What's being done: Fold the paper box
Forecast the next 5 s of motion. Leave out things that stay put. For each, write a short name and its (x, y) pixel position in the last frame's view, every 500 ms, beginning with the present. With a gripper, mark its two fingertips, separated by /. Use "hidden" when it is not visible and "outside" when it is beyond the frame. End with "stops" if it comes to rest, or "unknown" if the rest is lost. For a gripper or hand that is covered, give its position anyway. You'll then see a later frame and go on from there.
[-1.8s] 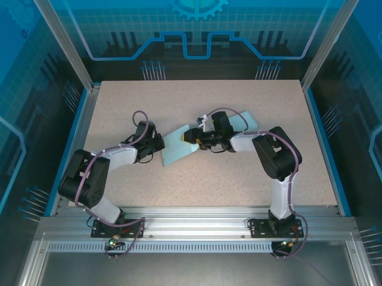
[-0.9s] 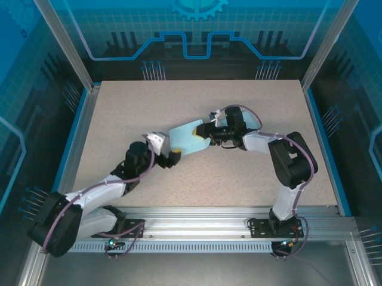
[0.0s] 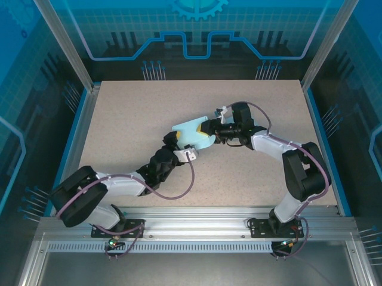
light blue paper box: (193, 135) (195, 133) (192, 142) (192, 158) (192, 160) (192, 159) (193, 158) stops
robot's left gripper: (179, 133)/(188, 147) (184, 135)/(188, 143) (181, 141)/(185, 150) (181, 161)/(184, 168) (184, 155)/(187, 164) (184, 155)/(187, 164) (184, 155)/(187, 163) (183, 154)/(186, 161) (183, 152)/(186, 160) (181, 146)/(187, 159) (173, 140)/(180, 150)
robot's right gripper: (197, 131)/(201, 135) (199, 129)/(204, 136) (218, 120)/(225, 130) (224, 128)/(237, 129) (214, 142)/(224, 137) (207, 148)/(215, 142) (207, 147)/(213, 141) (208, 146)/(210, 144) stops

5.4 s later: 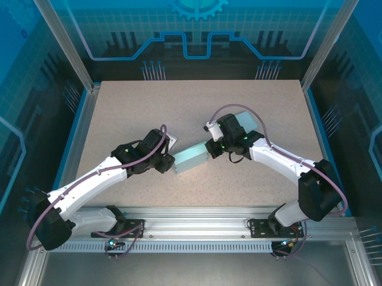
robot's left gripper: (161, 154)/(170, 160) (162, 159)/(168, 162) (164, 159)/(169, 162) (168, 160)/(169, 160) (169, 159)/(169, 159) (171, 158)/(171, 158) (172, 155)/(172, 155) (172, 154)/(172, 154) (169, 156)/(169, 156) (168, 156)/(172, 156) (162, 154)/(174, 155)

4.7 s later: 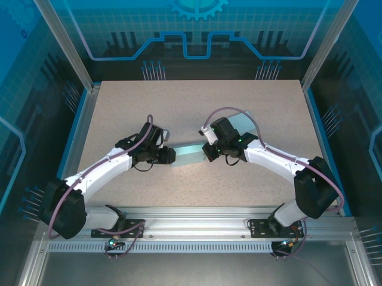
robot's left gripper: (166, 157)/(173, 157) (157, 148)/(173, 147) (158, 146)/(171, 143) (164, 151)/(171, 149) (167, 151)/(173, 149) (170, 150)/(174, 149) (171, 150)/(174, 149) (171, 149)/(174, 148) (165, 150)/(176, 150) (174, 133)/(187, 144) (186, 140)/(195, 153)
robot's right gripper: (205, 149)/(206, 149) (205, 149)/(205, 149) (205, 149)/(205, 149) (206, 150)/(206, 150) (203, 149)/(209, 146) (203, 139)/(213, 138) (202, 144)/(208, 145) (203, 144)/(209, 144) (203, 143)/(212, 143) (205, 136)/(222, 135) (226, 131)/(246, 129)

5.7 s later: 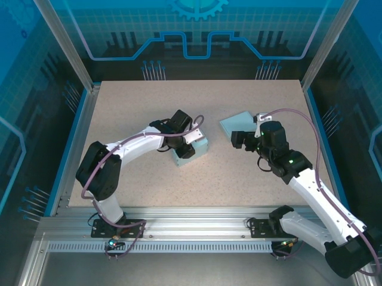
light blue paper box: (189, 148) (191, 143) (194, 138) (196, 133) stops
robot's left gripper: (187, 147)/(191, 153) (184, 130)/(188, 137) (194, 126)/(195, 133) (195, 129)/(198, 147) (199, 133)/(205, 153) (136, 132)/(159, 140) (108, 143)/(131, 140) (119, 138)/(140, 137) (122, 133)/(142, 132) stops
robot's right gripper: (236, 133)/(258, 132) (239, 133)/(262, 133) (241, 132)/(264, 132) (242, 132)/(266, 133) (245, 133)/(268, 134) (249, 141)/(272, 140) (250, 138)/(273, 137) (254, 133)/(277, 133) (251, 134)/(273, 132) (248, 133)/(269, 130) (243, 138)/(262, 133)

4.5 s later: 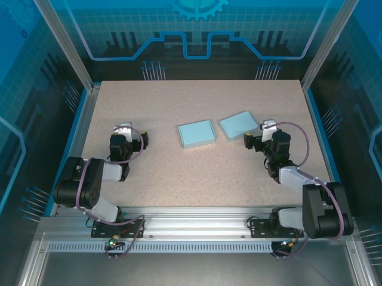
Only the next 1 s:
robot's right gripper: (248, 133)/(269, 130) (243, 138)/(262, 133) (246, 134)/(266, 130)

